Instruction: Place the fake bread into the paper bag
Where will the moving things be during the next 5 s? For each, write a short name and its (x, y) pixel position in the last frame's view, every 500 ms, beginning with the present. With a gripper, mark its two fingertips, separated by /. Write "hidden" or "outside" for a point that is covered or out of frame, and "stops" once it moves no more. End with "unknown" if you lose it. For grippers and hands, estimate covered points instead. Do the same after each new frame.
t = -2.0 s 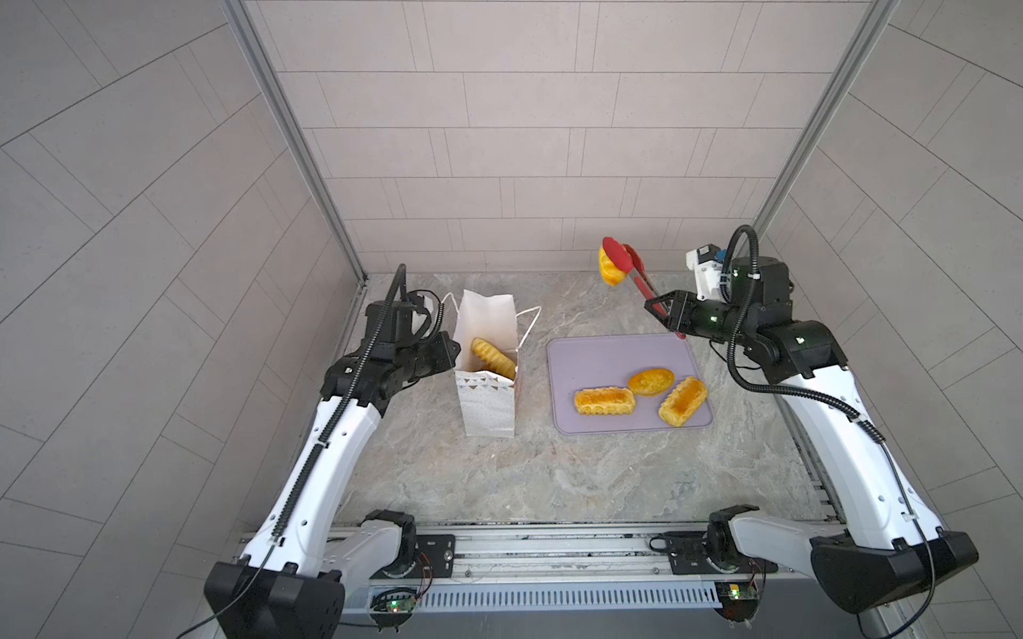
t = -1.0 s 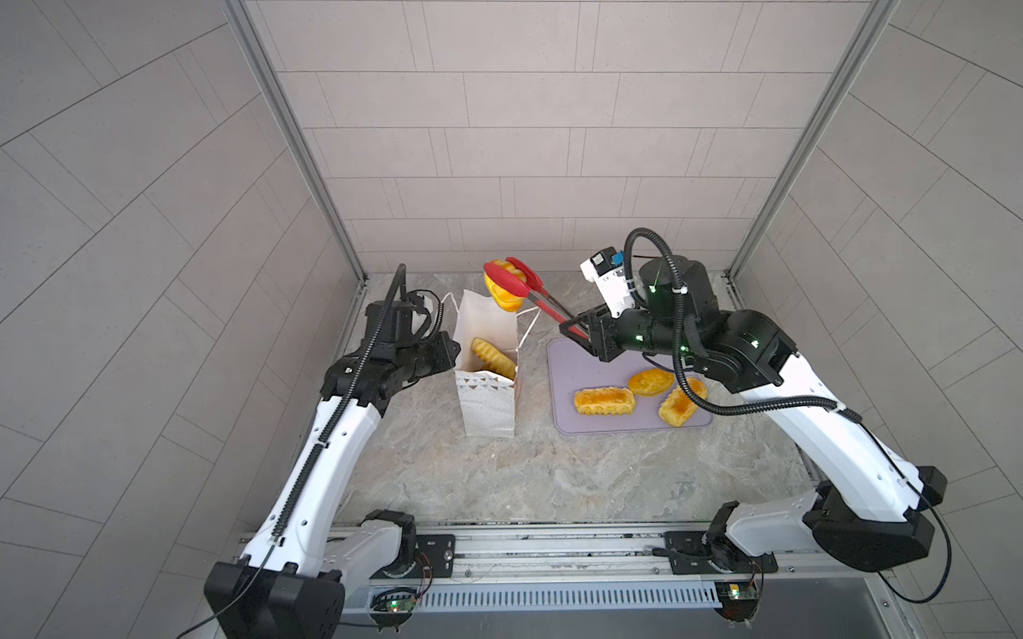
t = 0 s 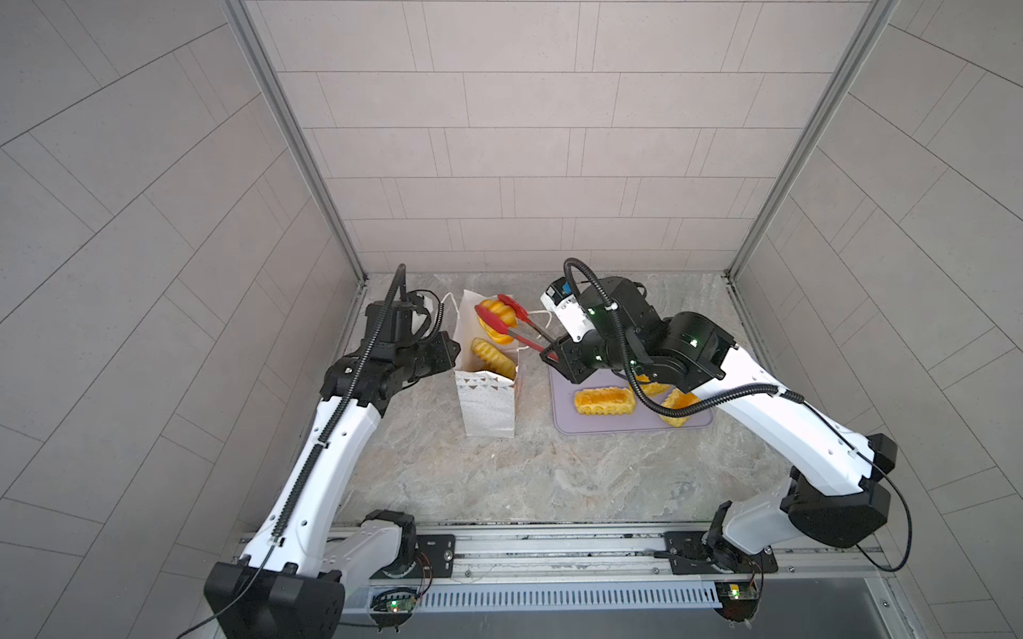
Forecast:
small round yellow bread: (497, 321) (490, 360) stops
long golden bread loaf: (683, 401) (683, 401) (683, 401) (683, 401) (683, 401) (683, 401) (683, 401) (683, 401) (678, 398) (681, 381) (687, 367)
red kitchen tongs: (527, 332) (531, 328) (537, 316) (589, 298) (657, 319) (699, 374) (710, 400) (707, 410) (702, 408) (706, 397) (711, 383)
right gripper: (540, 355)/(555, 343) (541, 351)/(560, 339) (547, 342)/(567, 329) (593, 325)/(616, 316) (653, 338)/(673, 330) (691, 383)/(708, 375) (699, 407)/(717, 397) (696, 417)/(712, 406) (694, 417)/(708, 407) (701, 408)/(714, 398) (706, 397)/(719, 387)

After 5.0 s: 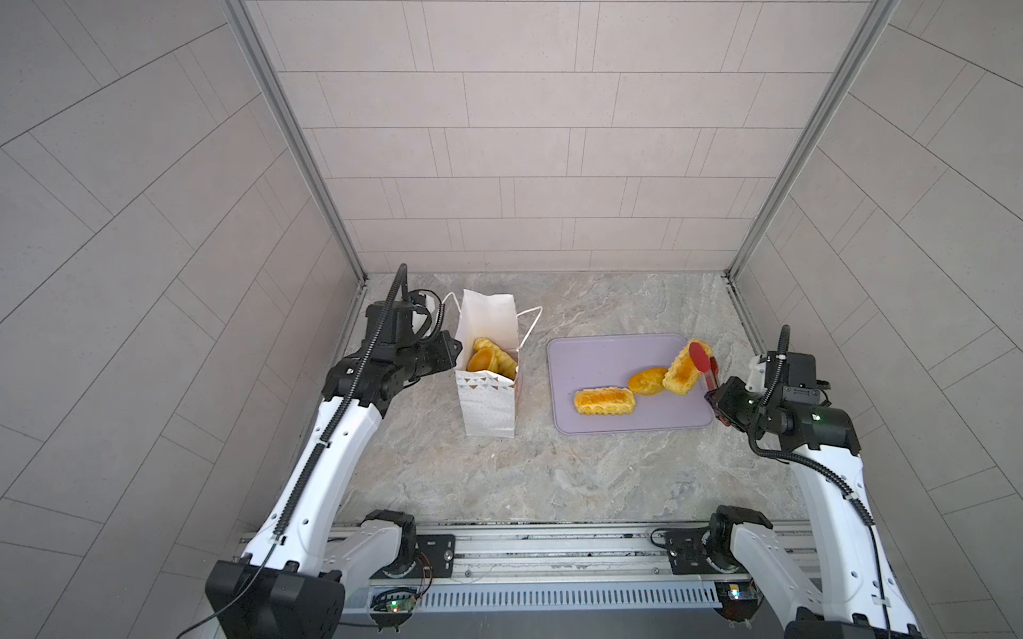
long golden bread loaf: (687, 366) (677, 347) (667, 329) (640, 305) (610, 274) (570, 264) (525, 270) (498, 285) (496, 313) (501, 341) (497, 347)
red kitchen tongs: (711, 382) (702, 365) (694, 348) (671, 326) (645, 296) (608, 285) (566, 289) (538, 299) (531, 321) (533, 326) (539, 318)
right gripper: (706, 396)/(719, 387) (699, 381)/(712, 372) (692, 366)/(705, 358) (669, 343)/(684, 335) (645, 318)/(661, 310) (611, 308)/(627, 300) (572, 311)/(587, 303) (546, 322)/(560, 313) (540, 343)/(553, 334) (538, 350)/(554, 339) (545, 345)/(563, 332)

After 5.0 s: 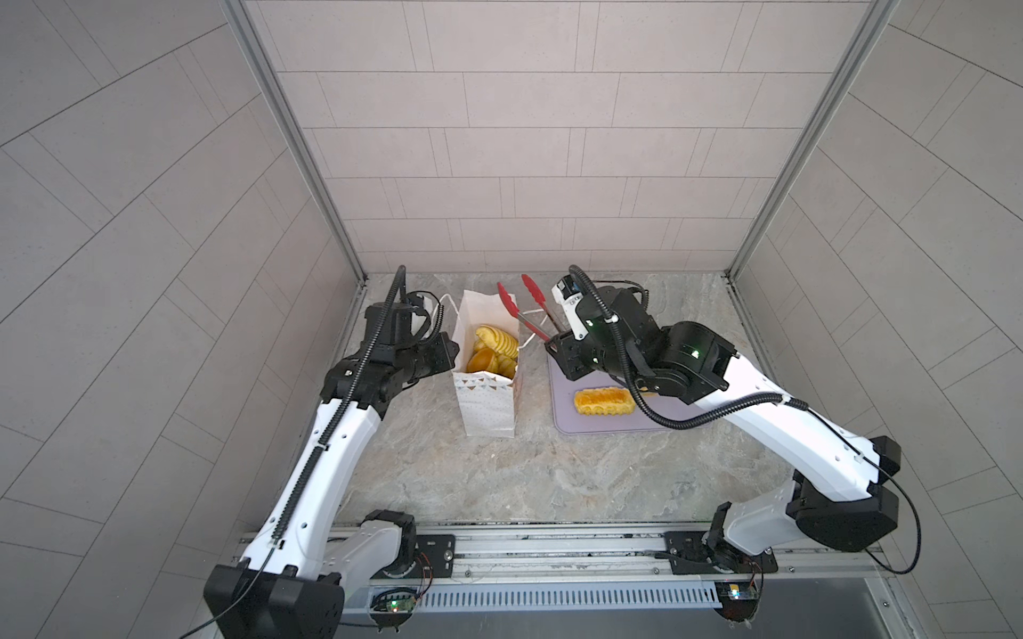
oval golden bread roll: hidden (649, 380) (649, 380) (649, 380) (649, 380) (649, 380) (648, 380) (645, 374) (645, 355) (646, 323) (632, 289)
red kitchen tongs: (539, 318) (585, 294) (667, 319) (675, 350) (680, 375) (677, 380) (674, 387) (672, 385) (676, 368) (677, 338) (665, 306)
right gripper: (545, 345)/(563, 332) (588, 321)/(607, 312) (659, 337)/(676, 327) (667, 363)/(683, 354) (672, 384)/(688, 376) (669, 390)/(685, 382) (666, 396)/(682, 389) (666, 396)/(680, 388) (670, 381)/(683, 373) (674, 355)/(688, 347) (665, 327)/(680, 319)

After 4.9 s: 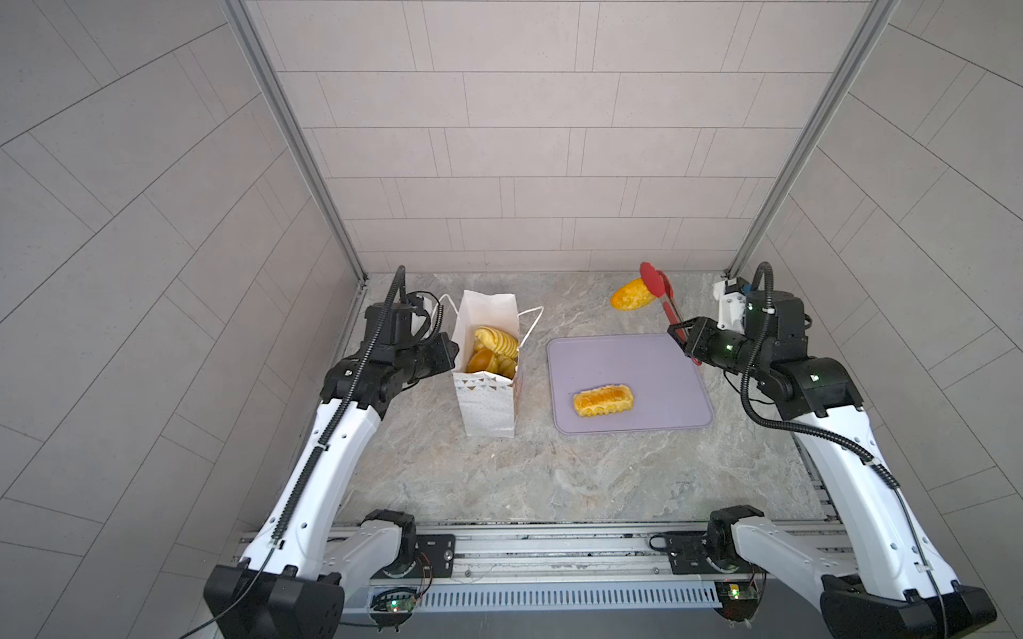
oval golden bread roll: (636, 294) (619, 277) (588, 261) (526, 283) (499, 318) (501, 331) (503, 356) (504, 366) stops
red kitchen tongs: (668, 310) (657, 294) (629, 278) (568, 294) (533, 318) (529, 330) (527, 332) (532, 322) (599, 287) (656, 302) (657, 339)
right gripper: (668, 331)/(683, 323) (657, 316)/(672, 308) (634, 304)/(650, 297) (581, 318)/(596, 310) (551, 342)/(565, 332) (545, 354)/(561, 341) (541, 357)/(561, 343) (545, 349)/(564, 336) (602, 317)/(625, 312) (655, 327)/(675, 319) (651, 359)/(667, 349)

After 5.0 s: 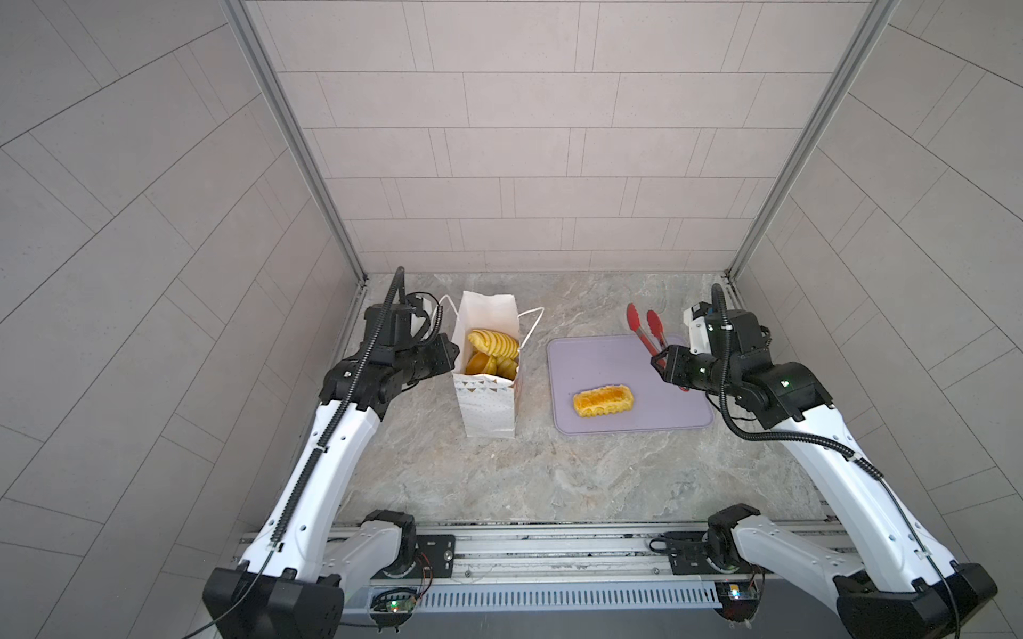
long golden bread loaf: (604, 401) (604, 401) (604, 401) (604, 401) (603, 401) (601, 401) (596, 400) (591, 393) (594, 378) (597, 377) (602, 379)
red kitchen tongs: (657, 342) (657, 366) (654, 385) (656, 401) (653, 416) (648, 419) (644, 416) (641, 406) (644, 391) stops
right gripper: (651, 361)/(667, 351) (651, 382)/(667, 372) (647, 399)/(663, 390) (650, 414)/(666, 404) (648, 426)/(661, 416) (644, 429)/(656, 420) (641, 428)/(653, 420) (641, 419)/(652, 411) (643, 403)/(654, 395) (644, 398)/(656, 390) (644, 396)/(659, 387)

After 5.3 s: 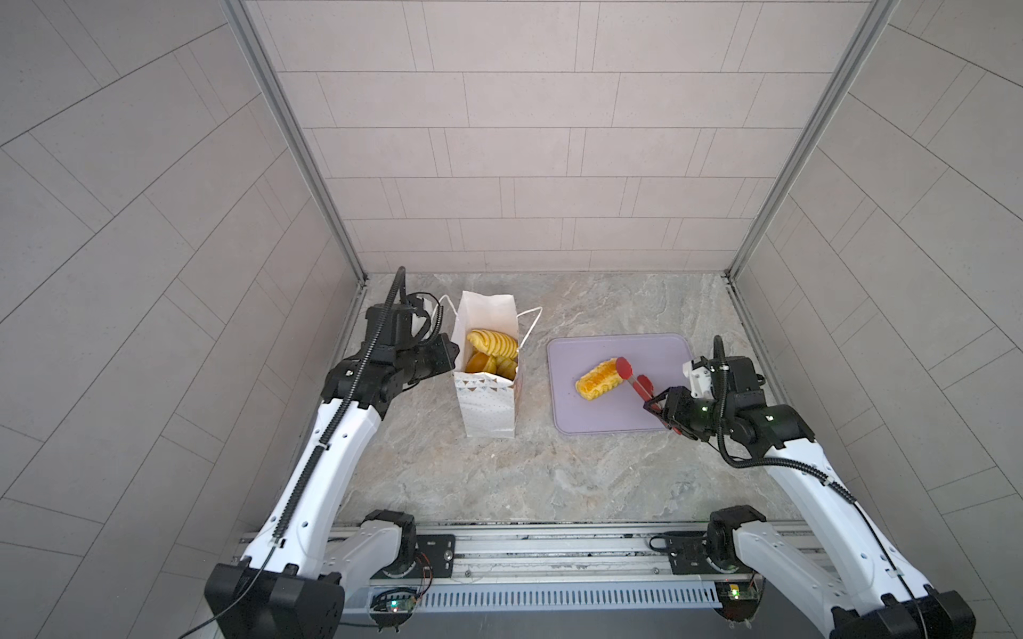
long golden bread loaf: (601, 379) (601, 377) (601, 376) (603, 366) (605, 307) (570, 258) (516, 271) (504, 305) (492, 340) stops
red kitchen tongs: (647, 395) (639, 401) (635, 397) (634, 385) (643, 335) (617, 290) (566, 292) (553, 309) (540, 326) (591, 311) (641, 295)
left gripper: (459, 345)/(457, 351) (459, 345)/(457, 351) (459, 345)/(457, 351) (459, 345)/(457, 351) (459, 345)/(457, 351) (459, 345)/(457, 351) (459, 345)/(457, 351) (459, 345)/(457, 351) (459, 345)/(457, 351) (439, 319)/(445, 323) (419, 292)/(433, 295)
right gripper: (644, 406)/(657, 396) (635, 409)/(649, 404) (633, 406)/(645, 400) (634, 397)/(645, 389) (644, 353)/(656, 345) (623, 314)/(637, 308) (578, 319)/(594, 311) (565, 335)/(583, 325) (553, 351)/(572, 339) (596, 334)/(615, 321) (639, 316)/(657, 304)

